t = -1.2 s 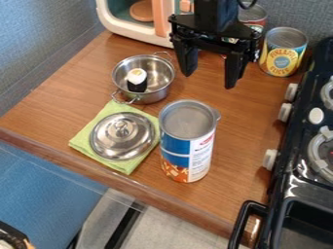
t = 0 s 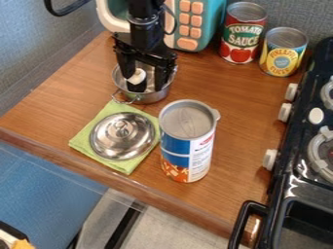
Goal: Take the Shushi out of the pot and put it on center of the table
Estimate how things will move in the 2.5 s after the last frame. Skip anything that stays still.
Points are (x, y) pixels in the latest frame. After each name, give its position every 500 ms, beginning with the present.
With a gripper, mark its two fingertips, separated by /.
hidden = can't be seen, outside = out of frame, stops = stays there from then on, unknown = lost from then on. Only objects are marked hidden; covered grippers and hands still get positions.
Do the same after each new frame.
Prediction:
black and white sushi roll: (137, 81) (132, 78) (132, 81) (135, 75) (186, 70) (219, 76)
black robot gripper: (128, 78)/(159, 90) (118, 77)/(148, 88) (118, 84)/(143, 93) (122, 81)/(144, 88) (172, 74)/(194, 81) (205, 78)/(231, 89)

